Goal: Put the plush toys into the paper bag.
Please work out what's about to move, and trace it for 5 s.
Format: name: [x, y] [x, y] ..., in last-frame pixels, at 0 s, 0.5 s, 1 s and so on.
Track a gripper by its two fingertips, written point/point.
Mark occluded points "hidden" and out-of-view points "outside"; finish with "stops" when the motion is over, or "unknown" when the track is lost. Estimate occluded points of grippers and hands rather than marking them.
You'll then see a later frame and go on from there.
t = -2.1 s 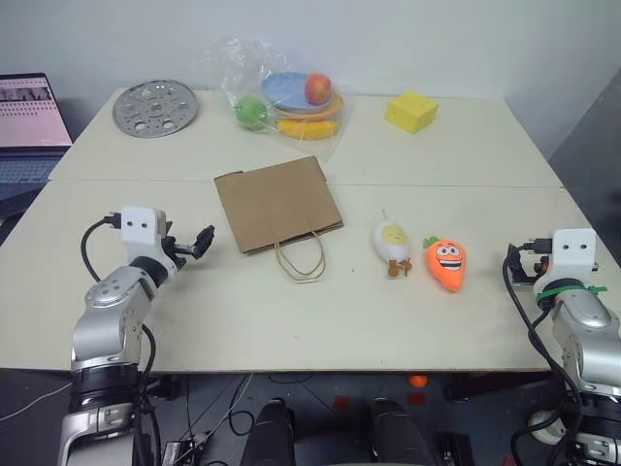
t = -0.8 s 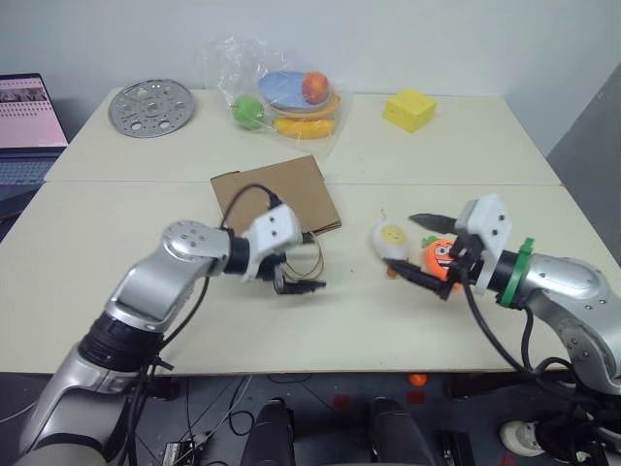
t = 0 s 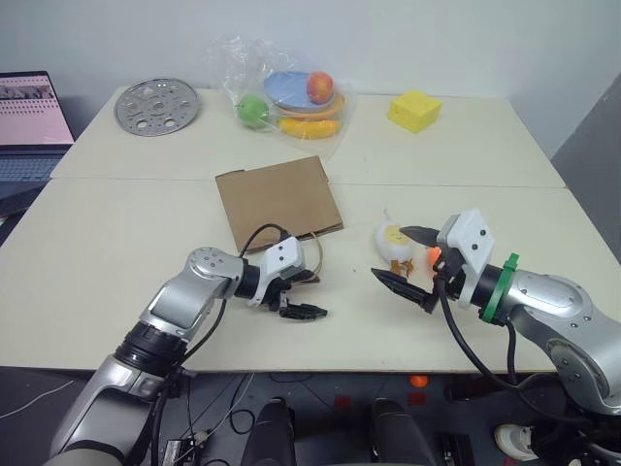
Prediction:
brown paper bag: [278, 205] [281, 205] [283, 196] [279, 195] [271, 188] [266, 187] [278, 207] [286, 219] [284, 218] [267, 185] [271, 189]
left gripper: [320, 280]/[328, 313] [319, 263]/[320, 268] [311, 197]/[312, 202] [303, 191]/[304, 196] [274, 106]/[276, 111] [256, 50]/[258, 56] [274, 107]/[277, 113] [282, 121]/[284, 126] [285, 122]/[287, 128] [274, 48]/[276, 53] [283, 71]/[285, 76]
right gripper: [371, 270]/[399, 230] [365, 266]/[395, 229] [334, 252]/[361, 223] [284, 213]/[302, 195] [291, 226]/[301, 216] [294, 231]/[299, 228] [295, 205]/[299, 202] [327, 186]/[330, 182] [315, 175]/[319, 171] [298, 225]/[302, 221] [296, 233]/[300, 229]

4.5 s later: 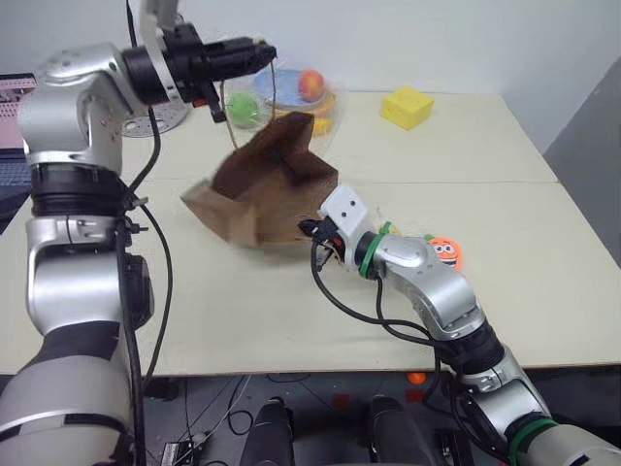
brown paper bag: [267, 185] [271, 189] [276, 194] [280, 192] [283, 184] [285, 177] [290, 185] stops
white egg plush toy: [392, 246] [389, 244] [386, 243] [384, 243] [384, 243] [384, 243] [383, 243] [384, 241] [388, 230] [356, 205] [294, 195]
left gripper: [274, 48]/[276, 53] [283, 71]/[285, 76] [292, 94]/[294, 100] [297, 106]/[299, 112] [298, 110]/[300, 116] [299, 110]/[301, 116] [300, 115]/[302, 120] [302, 120]/[303, 125] [301, 125]/[303, 130] [305, 127]/[306, 132] [309, 127]/[310, 132]
right gripper: [298, 225]/[302, 221] [296, 233]/[300, 229] [294, 241]/[299, 237] [300, 241]/[315, 229] [321, 230]/[347, 201] [347, 206]/[369, 166] [362, 224]/[384, 196] [374, 246]/[394, 232] [385, 237]/[396, 228] [356, 214]/[366, 201] [296, 203]/[310, 190]

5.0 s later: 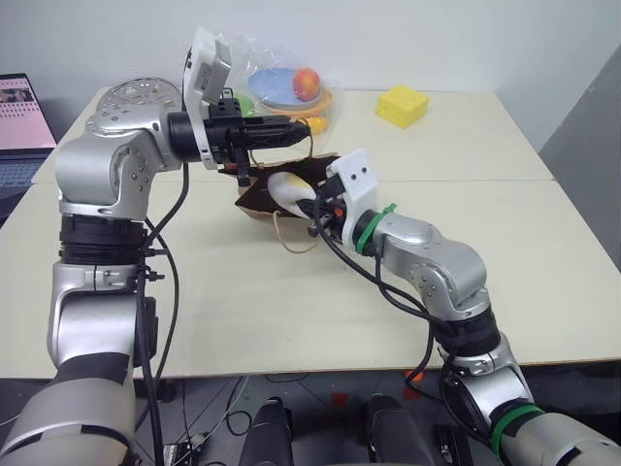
brown paper bag: [293, 189] [296, 189] [300, 189] [300, 190] [304, 193] [303, 194] [302, 195] [302, 196] [301, 199] [303, 198] [305, 195]
white egg plush toy: [294, 195] [301, 193] [309, 191] [312, 191] [316, 193] [317, 194] [317, 195] [317, 196] [314, 199] [317, 198] [325, 197]
orange carrot plush toy: hidden hidden hidden [437, 259] [441, 259] [402, 247] [356, 235] [310, 222] [306, 226] [304, 221] [301, 207]
right gripper: [296, 203]/[310, 190] [347, 227]/[368, 216] [399, 251]/[426, 241] [431, 271]/[456, 260] [436, 272]/[453, 262] [401, 256]/[417, 245] [353, 238]/[373, 226] [306, 219]/[328, 206] [327, 261]/[358, 240] [325, 261]/[344, 248] [333, 229]/[336, 226]

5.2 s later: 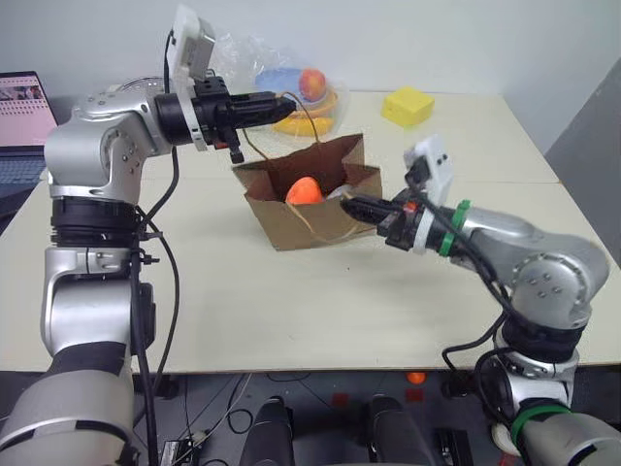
brown paper bag: [310, 195] [316, 207] [314, 207] [321, 206] [321, 201] [321, 198] [320, 195] [329, 195] [336, 196] stops
left gripper: [294, 102]/[296, 108] [303, 140]/[305, 146] [237, 128]/[265, 165] [256, 183]/[283, 216] [255, 174]/[288, 203] [252, 169]/[284, 195] [249, 165]/[280, 188] [263, 171]/[281, 185] [275, 180]/[280, 185] [276, 180]/[283, 189] [273, 176]/[288, 192]
right gripper: [341, 204]/[343, 200] [350, 213]/[353, 210] [369, 202]/[399, 175] [357, 173]/[381, 124] [356, 189]/[377, 140] [356, 186]/[380, 137] [355, 182]/[382, 135] [360, 186]/[386, 141] [364, 186]/[390, 141] stops

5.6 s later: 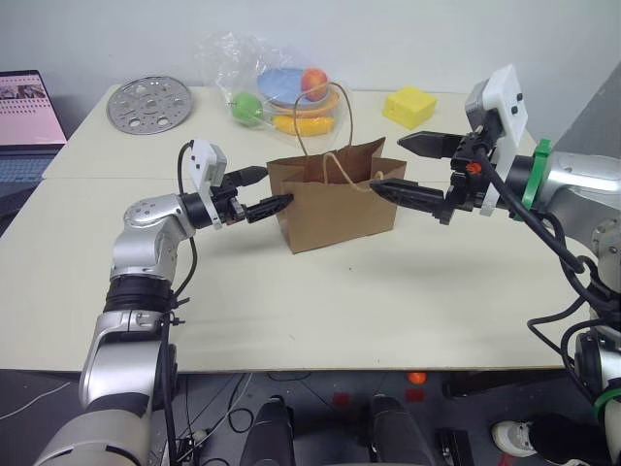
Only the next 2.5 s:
brown paper bag: [338, 198] [338, 198] [343, 199] [346, 228] [353, 243] [352, 244]
left gripper: [269, 171]/[294, 197] [281, 180]/[307, 206] [302, 192]/[307, 197] [299, 199]/[302, 204] [296, 211]/[302, 227] [223, 186]/[237, 218]
right gripper: [369, 184]/[397, 142] [369, 185]/[397, 143] [371, 184]/[399, 143] [418, 193]/[441, 146] [428, 214]/[447, 168] [470, 228]/[496, 192]

